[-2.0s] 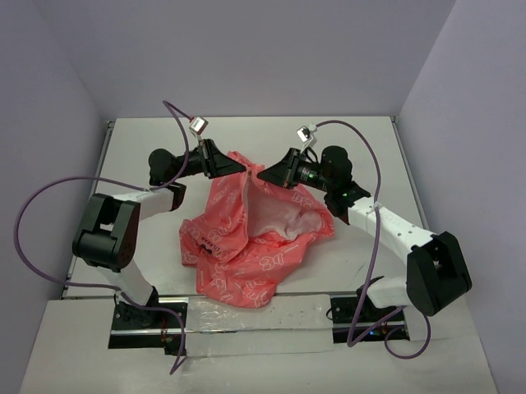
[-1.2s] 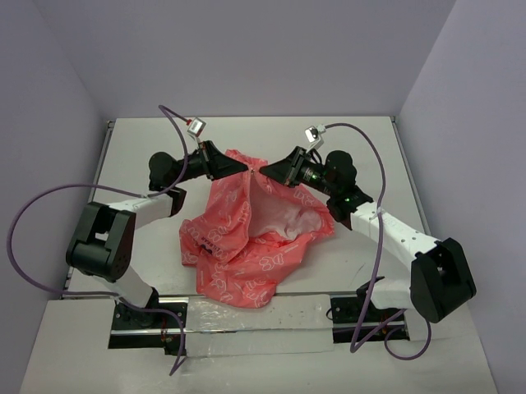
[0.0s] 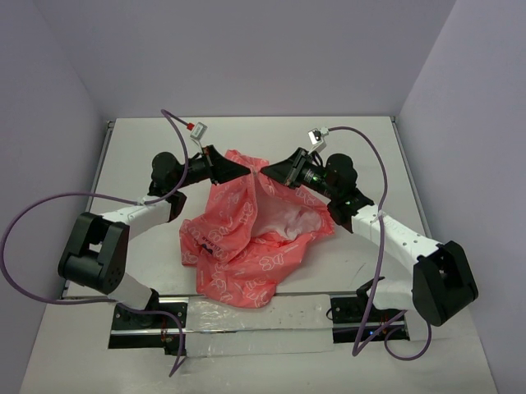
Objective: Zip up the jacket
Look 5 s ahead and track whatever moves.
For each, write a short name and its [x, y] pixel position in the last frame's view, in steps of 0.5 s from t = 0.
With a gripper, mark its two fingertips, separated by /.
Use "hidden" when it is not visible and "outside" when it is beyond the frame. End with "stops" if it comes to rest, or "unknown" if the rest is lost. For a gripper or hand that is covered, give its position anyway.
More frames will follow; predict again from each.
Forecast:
robot's right gripper: [263, 168]/[263, 168] [263, 170]/[263, 170] [264, 167]/[264, 167] [264, 167]/[264, 167] [263, 166]/[263, 166] [263, 165]/[263, 165] [264, 164]/[264, 164] [261, 157]/[261, 157] [262, 159]/[262, 159] [260, 164]/[264, 165] [262, 165]/[262, 165]

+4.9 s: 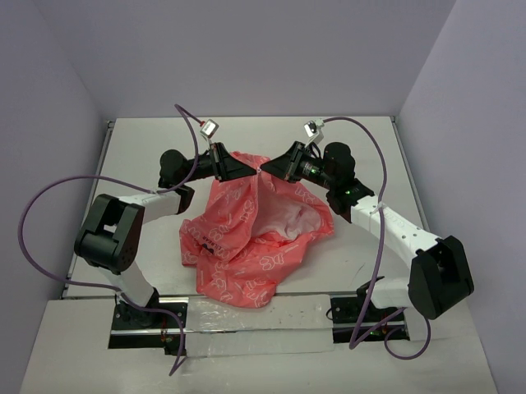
robot's right gripper: [262, 165]/[262, 165] [263, 164]/[263, 164] [263, 162]/[263, 162] [265, 163]/[265, 163] [270, 157]/[270, 157] [267, 160]/[271, 162] [267, 167]/[273, 168] [267, 173]/[269, 173] [268, 172]/[268, 172] [268, 168]/[268, 168] [268, 167]/[268, 167]

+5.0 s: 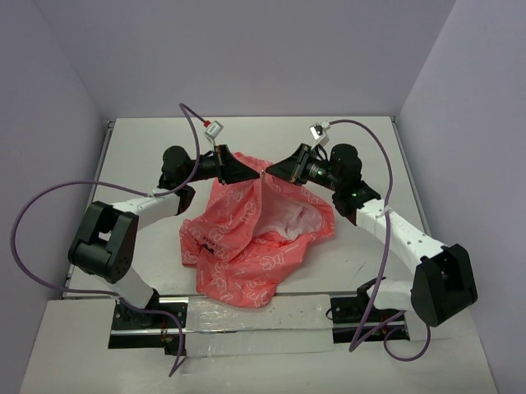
pink patterned jacket: [253, 230] [258, 224] [262, 222] [262, 222] [263, 222] [265, 224] stops
robot's left gripper: [259, 175]/[259, 175] [254, 170]/[257, 172] [262, 198]/[268, 200] [288, 207]/[290, 204] [291, 185]/[292, 185] [279, 170]/[279, 169] [281, 167]/[281, 166] [268, 151]/[268, 151] [285, 173]/[284, 173] [289, 191]/[290, 186] [285, 176]/[285, 174]
robot's right gripper: [268, 167]/[268, 167] [282, 150]/[282, 150] [287, 151]/[287, 151] [287, 152]/[287, 152] [286, 152]/[286, 152] stops

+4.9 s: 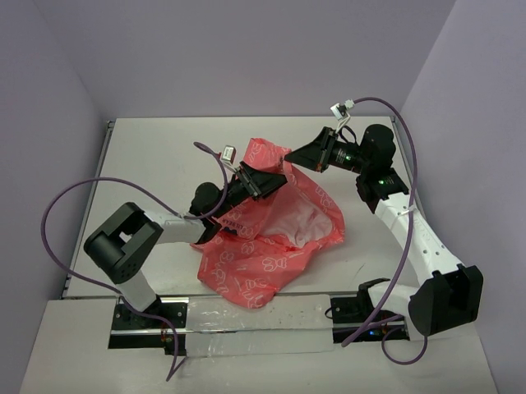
pink patterned jacket: [267, 224] [267, 224] [267, 224] [267, 224] [267, 224] [266, 224] [266, 224] [266, 224] [266, 224] [269, 221] [274, 205]
robot's left gripper: [286, 179]/[286, 176] [285, 172]/[284, 171] [285, 169]/[284, 169] [284, 169]/[284, 168] [283, 168]/[282, 168] [281, 168]/[281, 168] [279, 167]/[278, 166] [278, 166]/[278, 166] [276, 164]/[276, 164] [285, 174]/[285, 174] [277, 196]/[277, 196]
robot's right gripper: [285, 156]/[285, 156] [285, 156]/[285, 156] [285, 156]/[285, 156] [285, 156]/[285, 156] [283, 157]/[283, 157] [283, 157]/[283, 157] [283, 157]/[283, 157] [282, 157]/[282, 157] [282, 153]/[282, 153] [283, 137]/[283, 137] [293, 91]/[293, 91]

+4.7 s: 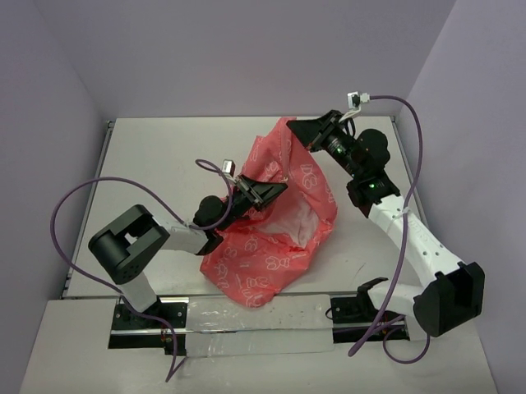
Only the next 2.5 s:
pink patterned jacket: [271, 218] [276, 194] [280, 173] [279, 176] [284, 186] [287, 194]
robot's left gripper: [286, 184]/[286, 184] [265, 194]/[265, 194] [263, 218]/[263, 218] [262, 218]/[262, 218] [224, 163]/[246, 154] [186, 175]/[212, 165]
robot's right gripper: [289, 121]/[289, 121] [300, 73]/[300, 73] [315, 54]/[315, 54] [316, 58]/[316, 58] [325, 89]/[350, 103] [343, 166]/[370, 178]

